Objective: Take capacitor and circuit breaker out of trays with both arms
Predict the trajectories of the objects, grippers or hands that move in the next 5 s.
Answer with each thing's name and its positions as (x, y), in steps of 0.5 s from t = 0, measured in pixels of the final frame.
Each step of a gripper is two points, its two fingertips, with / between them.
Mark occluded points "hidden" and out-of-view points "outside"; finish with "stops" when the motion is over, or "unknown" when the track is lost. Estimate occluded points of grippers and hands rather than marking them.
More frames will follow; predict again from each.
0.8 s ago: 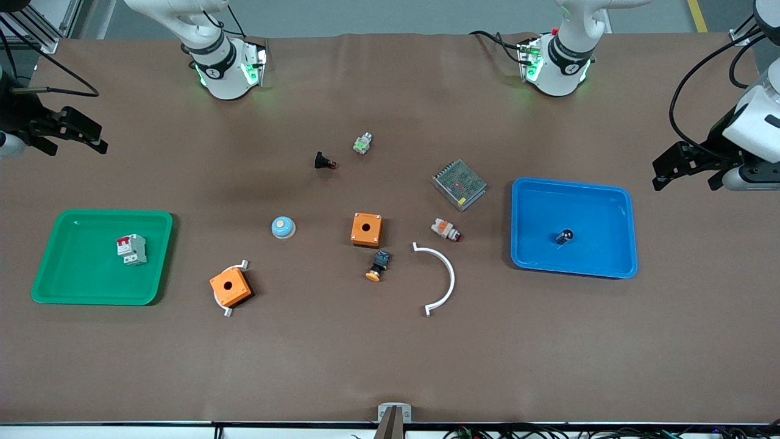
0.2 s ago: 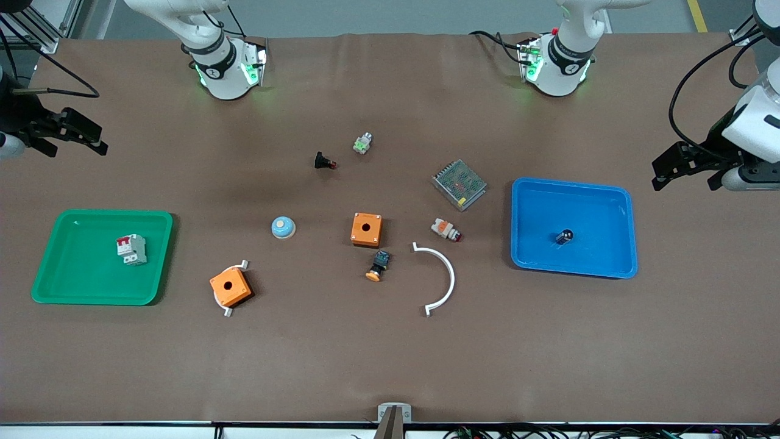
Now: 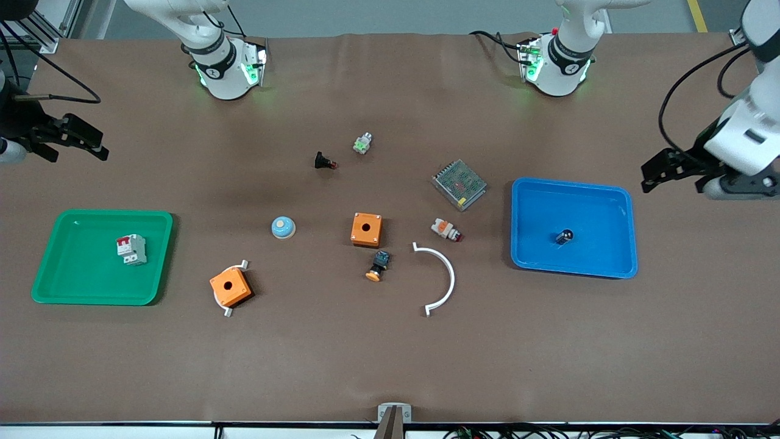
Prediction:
white and red circuit breaker: (132, 250) (132, 250) (132, 250) (132, 250) (132, 250) (128, 251) (125, 251) (161, 250) (246, 256) (300, 257) (303, 257)
robot's left gripper: (647, 189)/(696, 189) (585, 213)/(625, 215) (558, 232)/(592, 235) (549, 235)/(581, 239) (555, 236)/(572, 238) (555, 251)/(568, 252) (498, 266)/(511, 266) (433, 272)/(446, 270) (406, 276)/(417, 275) (399, 283)/(418, 281) (401, 288)/(425, 285)
robot's right gripper: (58, 158)/(105, 156) (61, 177)/(106, 176) (61, 218)/(104, 215) (81, 243)/(117, 237) (106, 250)/(136, 243) (118, 249)/(137, 243) (113, 251)/(127, 246) (152, 246)/(169, 244) (237, 243)/(253, 245) (294, 250)/(308, 253) (290, 254)/(314, 259)

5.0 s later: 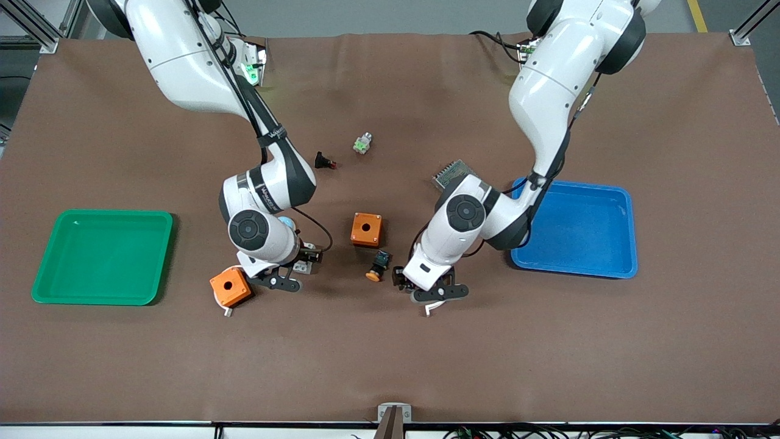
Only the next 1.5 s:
robot's left gripper: (400, 288)/(423, 285) (460, 291)/(498, 283) (557, 275)/(600, 271) (615, 212)/(663, 210)
robot's right gripper: (291, 254)/(314, 258) (252, 236)/(289, 244) (121, 201)/(165, 205) (51, 169)/(95, 169)

